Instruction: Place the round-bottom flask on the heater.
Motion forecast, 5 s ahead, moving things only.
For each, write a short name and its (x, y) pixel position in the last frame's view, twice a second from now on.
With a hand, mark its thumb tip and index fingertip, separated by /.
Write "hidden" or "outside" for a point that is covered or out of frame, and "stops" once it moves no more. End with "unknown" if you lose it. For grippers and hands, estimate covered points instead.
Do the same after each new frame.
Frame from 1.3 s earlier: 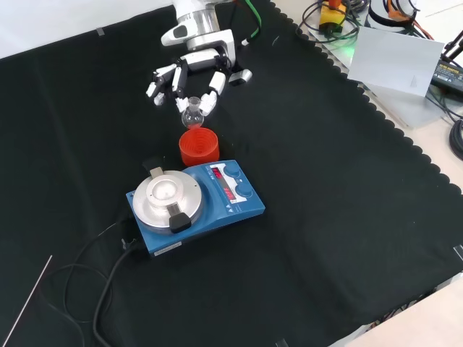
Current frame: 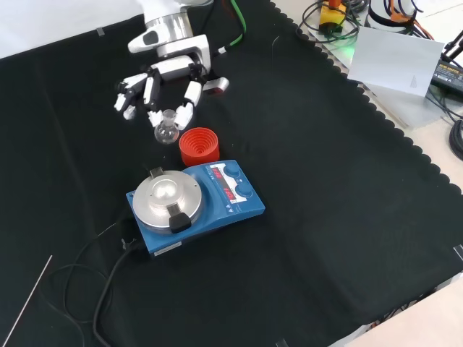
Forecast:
clear round-bottom flask: (167, 129) (153, 147) (152, 165) (154, 172) (157, 180) (158, 182) (161, 185) stops
five-fingered robot hand: (179, 126)/(158, 124) (165, 143)/(143, 142) (163, 160)/(141, 160) (165, 167)/(143, 169) (167, 174)/(145, 177) (167, 176)/(145, 180) (169, 179)/(147, 183) (170, 181)/(148, 185) (173, 180)/(144, 185) (177, 177)/(137, 183) (182, 168)/(132, 173)

